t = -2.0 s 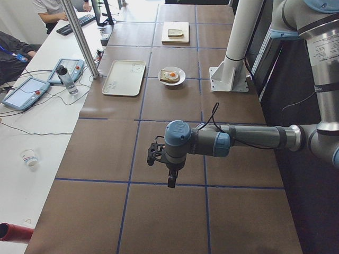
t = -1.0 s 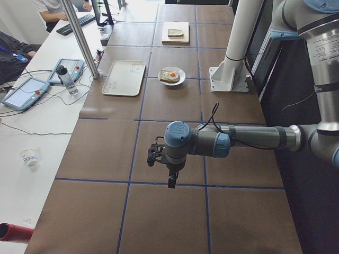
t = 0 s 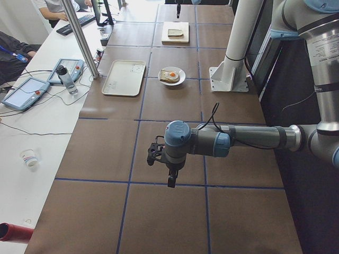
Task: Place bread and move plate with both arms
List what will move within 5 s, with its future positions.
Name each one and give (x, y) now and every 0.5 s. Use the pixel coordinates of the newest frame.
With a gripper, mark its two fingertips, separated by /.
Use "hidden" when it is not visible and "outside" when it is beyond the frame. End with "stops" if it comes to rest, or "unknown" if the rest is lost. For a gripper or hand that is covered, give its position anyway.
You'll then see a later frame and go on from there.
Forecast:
plain bread slice: (175, 33) (175, 33) (175, 33) (176, 34) (176, 34) (176, 35) (175, 36) (170, 39) (165, 43) (165, 56) (166, 68)
robot's right gripper: (177, 24)/(178, 21) (178, 30)/(178, 28) (178, 33)/(178, 31) (178, 33)/(178, 32) (178, 33)/(178, 33) (179, 33)/(179, 33) (179, 32)/(179, 32) (173, 33)/(173, 33) (167, 39)/(167, 39) (169, 53)/(169, 53) (170, 63)/(170, 63)

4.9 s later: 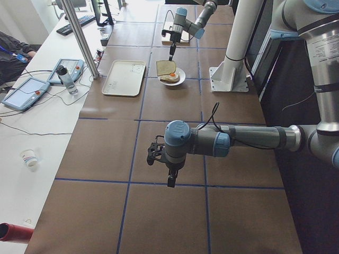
plain bread slice: (166, 68) (167, 71) (168, 73) stops
robot's left gripper: (172, 184)/(176, 165) (172, 184)/(176, 165) (172, 184)/(176, 165) (172, 184)/(175, 165) (171, 183)/(175, 165) (165, 179)/(170, 161) (149, 167)/(156, 150) (145, 158)/(153, 142) (151, 137)/(158, 121) (159, 117)/(164, 102) (162, 100)/(165, 87)
robot's right gripper: (170, 61)/(170, 61) (172, 67)/(172, 67) (173, 68)/(173, 68) (173, 68)/(173, 67) (165, 58)/(167, 57) (159, 44)/(160, 41) (165, 26)/(164, 22) (170, 11)/(167, 7) (179, 5)/(176, 2) stops

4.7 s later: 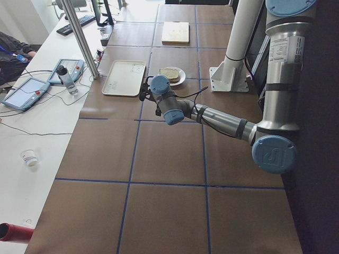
plain bread slice: (169, 74) (169, 74) (169, 74) (169, 74) (169, 74) (169, 72) (169, 71) (169, 69) (161, 64) (153, 59) (135, 64)
white round plate: (172, 76) (172, 76) (172, 76) (172, 76) (172, 76) (172, 75) (172, 74) (171, 73) (163, 67) (155, 62) (138, 68)
toast with fried egg: (169, 76) hidden hidden hidden (169, 76) (169, 75) (169, 74) (169, 72) (161, 67) (153, 62) (136, 67)
robot's left gripper: (161, 109)/(164, 95) (164, 93)/(166, 80) (170, 85)/(171, 72) (173, 85)/(174, 75) (173, 87)/(174, 77) (173, 86)/(173, 78) (173, 82)/(173, 80) (173, 78)/(173, 78) (172, 71)/(172, 70) (157, 69)/(157, 69) (134, 73)/(134, 73)

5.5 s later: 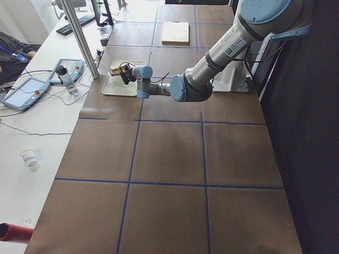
robot's left gripper: (126, 75)/(126, 74) (128, 78)/(125, 72) (133, 80)/(128, 69) (137, 84)/(135, 72) (138, 96)/(143, 87) (136, 127)/(145, 116) (154, 164)/(160, 149) (172, 177)/(175, 160) (175, 183)/(177, 165) (172, 184)/(175, 166) (176, 189)/(178, 171)

